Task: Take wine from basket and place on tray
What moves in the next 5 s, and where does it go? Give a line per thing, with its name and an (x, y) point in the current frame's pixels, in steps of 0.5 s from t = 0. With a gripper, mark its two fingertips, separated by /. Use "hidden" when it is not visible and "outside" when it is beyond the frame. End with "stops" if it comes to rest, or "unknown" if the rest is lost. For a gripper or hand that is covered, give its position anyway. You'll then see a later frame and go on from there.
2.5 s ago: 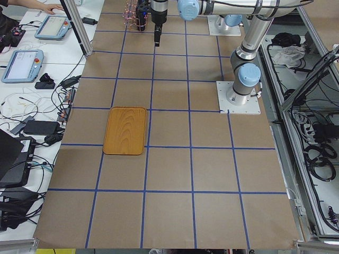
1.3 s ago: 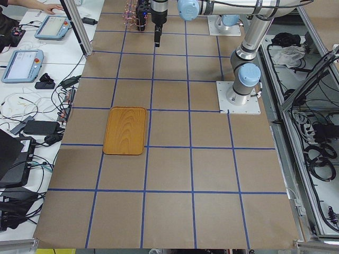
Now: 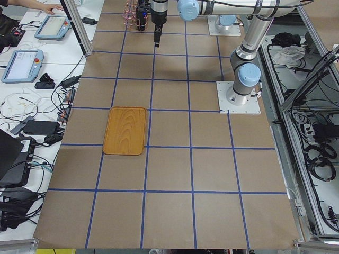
robot's left gripper: (158, 47)/(159, 37) (158, 47)/(159, 37) (157, 47)/(159, 37) (155, 51)/(157, 40) (154, 57)/(155, 45) (153, 66)/(155, 54) (153, 73)/(155, 60) stops
robot's right gripper: outside outside outside outside outside (160, 1)/outside (157, 19)/(159, 17) (156, 30)/(159, 28) (159, 35)/(161, 32) stops

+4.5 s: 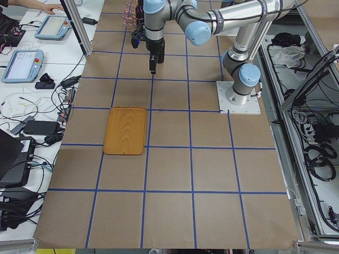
dark wine bottle: (159, 48) (159, 48) (159, 48) (158, 48) (158, 48) (158, 48) (158, 48) (158, 48) (157, 48) (154, 48) (150, 48)
robot's left gripper: (154, 74)/(156, 61) (154, 73)/(156, 61) (153, 72)/(155, 60) (152, 56)/(155, 45) (155, 41)/(157, 30) (157, 32)/(159, 22) (158, 33)/(159, 23) (157, 37)/(159, 28) (157, 39)/(159, 31) (159, 39)/(160, 36) (154, 38)/(154, 35)
robot's right gripper: (159, 36)/(161, 33) (158, 36)/(161, 33) (155, 34)/(161, 28) (154, 15)/(159, 8) outside outside stops

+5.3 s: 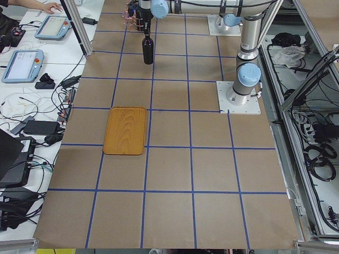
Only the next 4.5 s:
dark wine bottle: (148, 48) (137, 72) (128, 93) (124, 108) (123, 114) (123, 116) stops
robot's left gripper: (145, 40)/(145, 36) (134, 63)/(135, 58) (127, 85)/(128, 80) (122, 102)/(124, 97) (120, 108)/(122, 103) (120, 109)/(121, 104) (123, 106)/(127, 93) (137, 82)/(141, 69) (148, 51)/(149, 39) (153, 39)/(154, 28)

